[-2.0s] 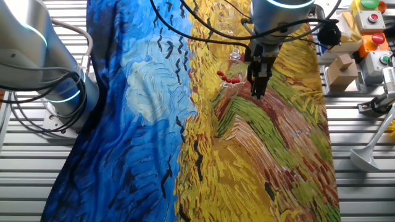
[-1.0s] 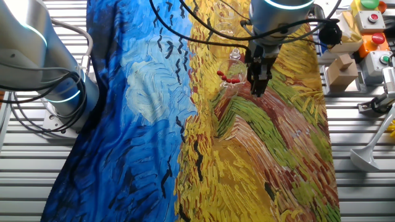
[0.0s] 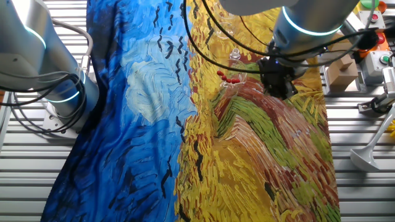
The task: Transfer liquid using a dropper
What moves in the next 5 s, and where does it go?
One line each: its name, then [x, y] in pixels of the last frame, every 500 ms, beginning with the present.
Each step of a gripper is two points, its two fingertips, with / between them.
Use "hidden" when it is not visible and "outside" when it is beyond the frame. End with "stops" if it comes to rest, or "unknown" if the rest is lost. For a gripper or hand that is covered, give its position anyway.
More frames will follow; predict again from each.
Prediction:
gripper: [267, 93]/[268, 93] [266, 94]/[266, 94] [266, 94]/[266, 94] [252, 86]/[252, 86] [230, 78]/[230, 78] [231, 78]/[231, 78] [226, 74]/[226, 74] [218, 70]/[222, 74] stops

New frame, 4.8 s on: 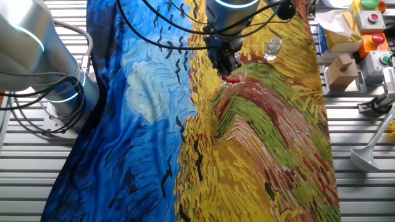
glass dropper with red bulb: [225, 80] [225, 80] [224, 78] [225, 75] [225, 71] [226, 67] [227, 63] [228, 59] [228, 57] [230, 54] [234, 51]
gripper: [216, 68]/[220, 73] [217, 69]/[221, 74] [219, 70]/[223, 75] [220, 71]/[222, 73] [222, 70]/[222, 71] [226, 59]/[226, 60] [228, 51]/[229, 52] [229, 52]/[230, 52] [229, 52]/[229, 52] [225, 43]/[225, 44] [231, 39]/[232, 39]

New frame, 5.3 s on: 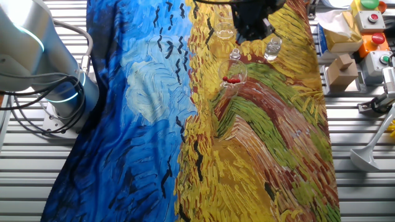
glass dropper with red bulb: [237, 49] [238, 49] [239, 48] [241, 48] [243, 47] [253, 44] [267, 39] [265, 39] [267, 39] [273, 36] [275, 34]
gripper: [240, 41]/[240, 41] [239, 41]/[239, 41] [239, 41]/[239, 41] [240, 41]/[240, 41] [243, 40]/[243, 40] [261, 35]/[261, 35] [272, 32]/[272, 32] [270, 32]/[270, 32] [272, 31]/[272, 32] [280, 27]/[280, 27] [281, 25]/[281, 26]

